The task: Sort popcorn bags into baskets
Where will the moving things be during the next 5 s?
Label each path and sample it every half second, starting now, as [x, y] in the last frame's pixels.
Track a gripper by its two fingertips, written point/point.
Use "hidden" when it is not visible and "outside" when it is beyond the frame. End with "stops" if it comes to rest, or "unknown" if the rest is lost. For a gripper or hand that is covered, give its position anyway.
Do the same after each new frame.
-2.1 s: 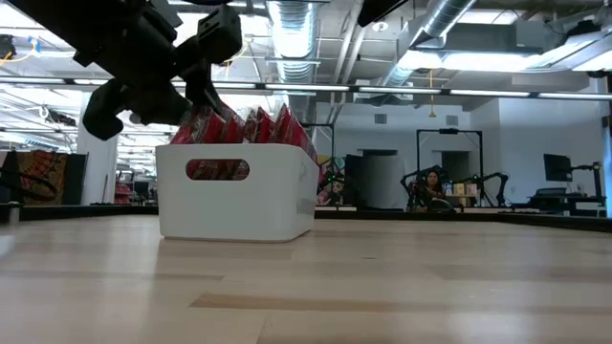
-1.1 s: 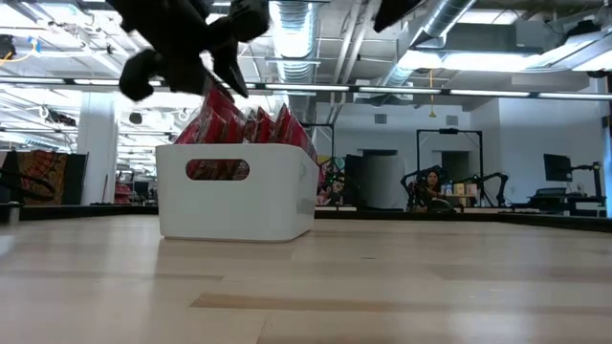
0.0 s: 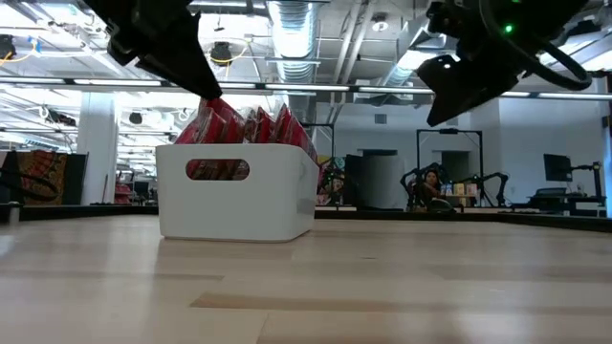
robot's left gripper: [219, 94]/[224, 93] [218, 48]/[224, 47] [189, 61]/[200, 61] [210, 84]/[228, 84] [221, 120]/[228, 119] [250, 108]/[251, 108] [217, 137]/[219, 136] [235, 86]/[247, 79] [238, 123]/[251, 122] [239, 102]/[251, 101] [151, 156]/[161, 159]
robot's right gripper: [425, 124]/[441, 116] [413, 156]/[424, 150] [402, 96]/[402, 109] [408, 105]/[408, 117] [412, 104]/[411, 116] [414, 110]/[413, 121] [417, 115]/[415, 126] [408, 111]/[408, 123] [393, 106]/[395, 117] [387, 111]/[390, 120] [348, 163]/[350, 170]

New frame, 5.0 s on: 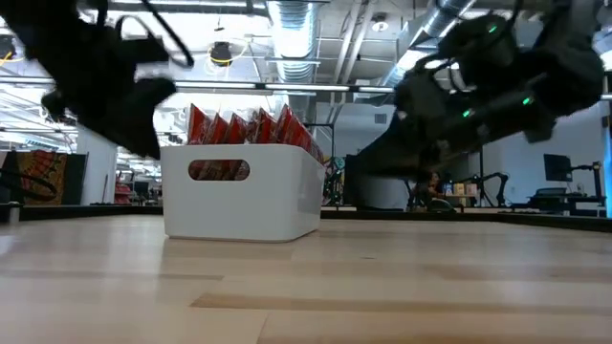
red popcorn bag: [197, 166] [192, 167] [196, 167] [203, 167] [209, 167] stops
robot's left gripper: [151, 156]/[161, 159] [175, 186]/[185, 186] [180, 183]/[190, 183] [165, 68]/[167, 68] [174, 59]/[174, 59] [164, 75]/[164, 75] [164, 100]/[164, 100] [161, 100]/[161, 100] [155, 96]/[155, 96] [155, 98]/[155, 98] [154, 128]/[154, 128]
robot's right gripper: [348, 163]/[350, 170] [305, 186]/[309, 192] [329, 185]/[332, 190] [367, 39]/[366, 41] outside [433, 40]/[432, 41] [450, 63]/[450, 63] [456, 88]/[455, 88] [479, 58]/[478, 58] [491, 70]/[489, 71] [474, 93]/[471, 97]

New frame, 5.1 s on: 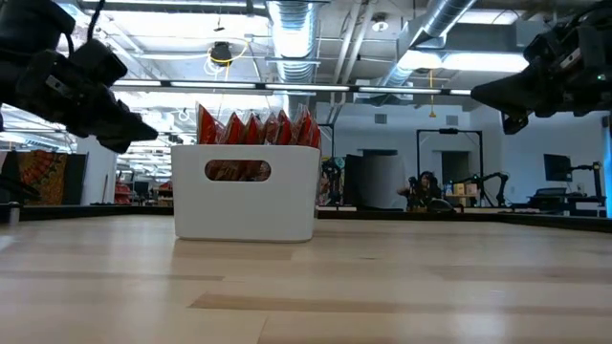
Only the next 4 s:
robot's left gripper: [154, 135]/[154, 135] [154, 139]/[154, 139] [154, 132]/[154, 132] [147, 90]/[147, 90] stops

